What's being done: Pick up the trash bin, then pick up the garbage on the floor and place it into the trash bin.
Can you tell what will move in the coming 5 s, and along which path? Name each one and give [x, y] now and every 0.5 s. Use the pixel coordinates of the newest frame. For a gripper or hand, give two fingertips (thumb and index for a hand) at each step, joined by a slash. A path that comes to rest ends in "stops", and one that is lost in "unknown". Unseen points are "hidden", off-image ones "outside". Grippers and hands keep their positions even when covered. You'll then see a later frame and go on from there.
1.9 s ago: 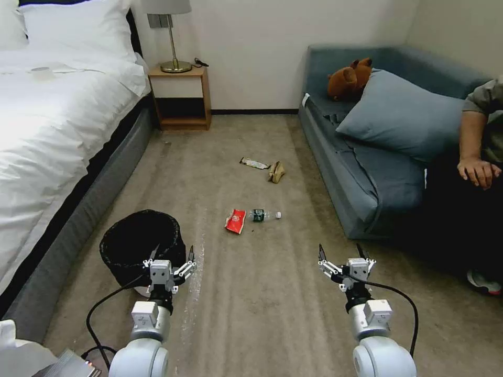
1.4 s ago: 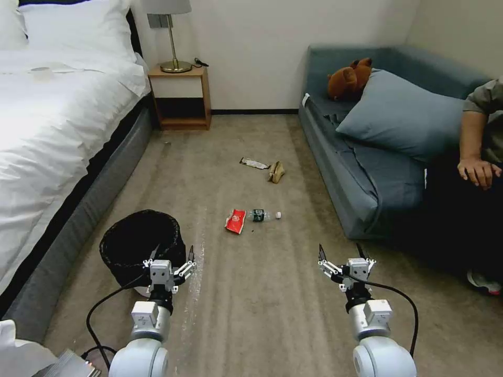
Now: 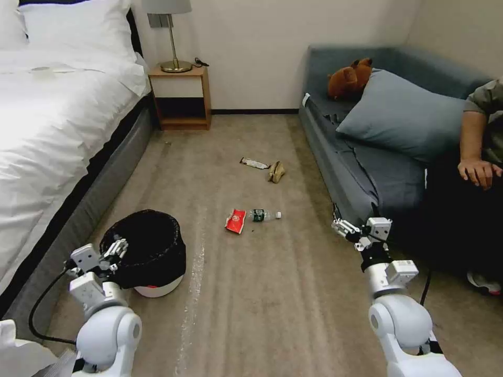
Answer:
trash bin with black liner: [144, 253] [144, 253] [144, 253] [148, 258] [153, 263] [154, 262] [155, 259] [156, 259] [157, 259] stops
plastic bottle with green label: [263, 215] [263, 215] [263, 215] [263, 215] [263, 215] [263, 215] [263, 215] [263, 215] [264, 220] [266, 229] [267, 239]
red and white packet: [235, 221] [235, 221] [235, 221] [235, 221] [235, 221] [235, 221] [235, 221] [235, 221] [235, 227] [235, 236] [235, 247]
crumpled brown paper bag: [276, 172] [276, 172] [276, 172] [276, 172] [276, 172] [276, 172] [276, 172] [276, 172] [277, 175] [279, 181] [280, 188]
person's hand: [501, 174]/[490, 188] [501, 174]/[490, 188] [501, 174]/[490, 188] [500, 174]/[489, 188] [500, 174]/[489, 188] [499, 174]/[488, 188] [500, 174]/[489, 188] [501, 175]/[490, 188] [502, 181]/[497, 195] outside outside
robot's left gripper: [75, 256]/[114, 236] [89, 275]/[115, 248] [110, 273]/[130, 251] [118, 272]/[125, 264] [118, 271]/[119, 270] [113, 256]/[113, 255] stops
robot's right gripper: [371, 205]/[335, 206] [383, 203]/[344, 205] [372, 205]/[334, 210] [371, 208]/[333, 213] [377, 210]/[338, 213] [389, 213]/[350, 211] [388, 216]/[350, 214] [387, 218]/[350, 215] [388, 221]/[351, 218] [394, 221]/[356, 218] [396, 223]/[358, 220]

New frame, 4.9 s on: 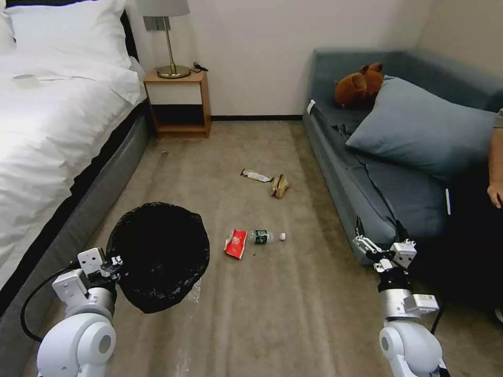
trash bin with black liner: [158, 257] [159, 251] [156, 248] [156, 249] [157, 250] [159, 248] [158, 248] [158, 247] [157, 245] [158, 245] [162, 247]
plastic bottle with green label: [266, 236] [267, 251] [269, 269] [269, 284] [269, 298] [270, 301] [270, 301] [270, 301] [270, 301] [270, 299] [268, 267]
red and white packet: [235, 243] [234, 259] [233, 278] [232, 293] [231, 309] stops
crumpled brown paper bag: [280, 186] [281, 196] [283, 207] [284, 215] [284, 223] stops
robot's right gripper: [396, 222]/[359, 220] [395, 222]/[357, 220] [396, 223]/[359, 219] [394, 224]/[356, 221] [392, 221]/[353, 220] [321, 230]/[298, 254] [265, 282]/[264, 314] [261, 282]/[263, 310] [266, 285]/[266, 310] [267, 294]/[266, 304] [264, 271]/[262, 277]

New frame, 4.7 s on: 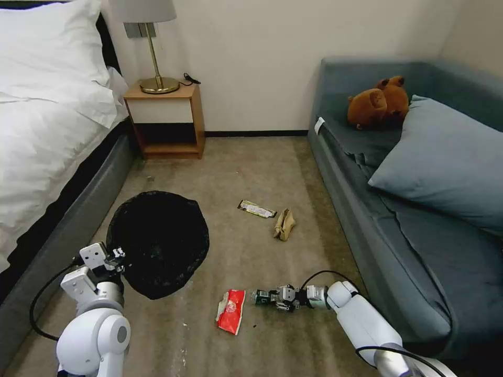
trash bin with black liner: [158, 244] [165, 249] [171, 251] [178, 249] [177, 250] [178, 249] [177, 249] [173, 248] [167, 245] [163, 245] [161, 249]
plastic bottle with green label: [270, 298] [266, 247] [242, 202] [189, 191] [165, 207] [171, 234] [173, 253] [171, 259] [168, 258] [164, 256] [160, 260]
robot's left gripper: [115, 244]/[116, 244] [123, 250]/[123, 249] [133, 252]/[133, 251] [140, 249]/[141, 249] [139, 251]/[139, 250] [140, 250]/[141, 249] [140, 250]/[141, 249] [133, 250]/[133, 250] [129, 248]/[129, 248] [123, 249]/[124, 248] [122, 249]/[123, 248]
robot's right gripper: [267, 295]/[267, 301] [265, 248]/[262, 252] [250, 192]/[244, 195] [191, 191]/[184, 194] [166, 210]/[159, 215] [179, 220]/[159, 235] [187, 220]/[158, 243] [230, 181]/[199, 195] [277, 200]/[247, 208] [252, 248]/[228, 260] [242, 276]/[219, 289]

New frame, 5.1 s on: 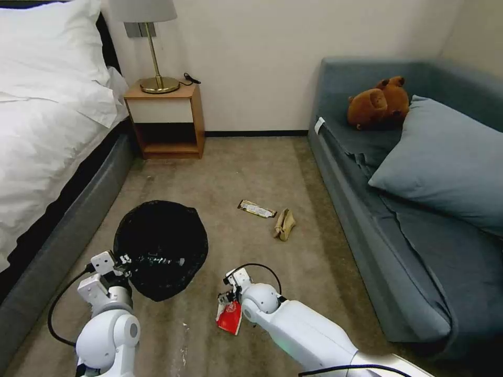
trash bin with black liner: [161, 250] [165, 253] [165, 254] [163, 255] [163, 255] [161, 254] [165, 252] [173, 251] [177, 251] stops
plastic bottle with green label: [160, 261] [162, 263] [162, 265] [160, 266] [160, 265] [161, 265] [166, 263] [174, 261] [177, 261] [179, 261] hidden
red and white packet: [231, 312] [231, 312] [230, 313] [227, 313] [227, 305] [246, 256] [243, 187] [188, 182] [181, 210] [180, 227] [187, 228]
robot's left gripper: [121, 251]/[122, 251] [126, 254]/[126, 253] [126, 256]/[126, 256] [123, 257]/[124, 257] [123, 256]/[124, 256] [122, 258]/[123, 257] [127, 254]/[128, 253] [138, 254]/[139, 253] [141, 253]/[141, 253] stops
robot's right gripper: [242, 280]/[220, 294] [235, 303]/[211, 315] [229, 305]/[210, 314] [225, 307]/[220, 309] [223, 303]/[223, 303] [244, 247]/[244, 247] [235, 184]/[235, 184] [168, 197]/[167, 197] [160, 229]/[160, 229] [174, 231]/[159, 239] [184, 229]/[153, 248]

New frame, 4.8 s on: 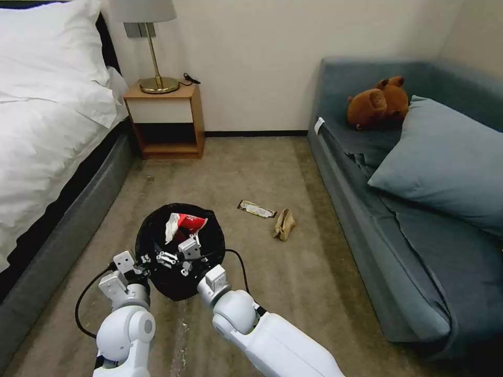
red and white packet: [185, 228] [189, 228] [187, 231] [183, 255] [182, 254] stops
crumpled brown paper bag: [284, 225] [284, 225] [284, 225] [284, 225] [284, 225] [284, 225] [284, 225] [284, 225] [286, 235] [288, 246] [289, 258]
robot's left gripper: [143, 252]/[144, 251] [141, 252]/[141, 252] [142, 251]/[142, 250] [144, 250]/[145, 249] [140, 245]/[141, 245] [136, 239]/[137, 239] stops
robot's right gripper: [180, 228]/[153, 243] [184, 230]/[157, 254] [183, 233]/[160, 261] [182, 225]/[161, 255] [210, 175]/[180, 191] [307, 183]/[275, 185] [312, 203]/[281, 208] [312, 204]/[281, 209] [314, 205]/[283, 210] [314, 206]/[283, 210] [313, 209]/[283, 214]

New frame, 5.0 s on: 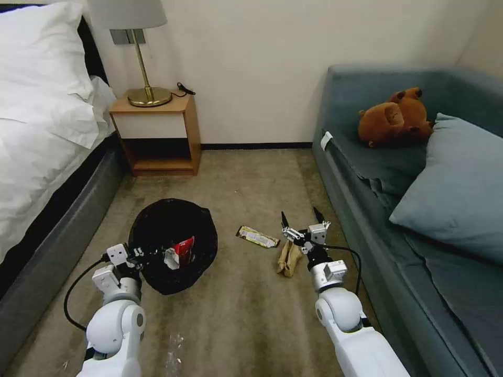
trash bin with black liner: [173, 245] [170, 246] [170, 248] [171, 249] [172, 251] [173, 251] [173, 252] [175, 255] [177, 256] stops
plastic bottle with green label: [168, 253] [166, 254] [165, 255] [166, 256] [168, 257] [168, 256] [168, 258] [170, 260] [172, 262] stops
red and white packet: [179, 253] [177, 254] [175, 255] [177, 257] [178, 257] [178, 257] [178, 258] [180, 261] stops
crumpled brown paper bag: [289, 258] [291, 270] [293, 281] [295, 289] [296, 298] [297, 306] stops
robot's left gripper: [136, 243]/[136, 243] [134, 244]/[134, 244] [130, 246]/[131, 246] [133, 248]/[134, 247] [133, 247]/[134, 247] [133, 248]/[134, 247] [134, 250]/[135, 250] [136, 253]/[136, 252] [140, 255]/[141, 255] [139, 256]/[139, 256] [137, 259]/[138, 259]
robot's right gripper: [313, 209]/[283, 214] [309, 211]/[278, 217] [306, 219]/[276, 225] [308, 224]/[278, 230] [310, 223]/[280, 229] [311, 226]/[282, 232] [312, 217]/[281, 223] [314, 239]/[285, 237] [307, 273]/[279, 272] [309, 297]/[282, 298] [310, 307]/[287, 307]

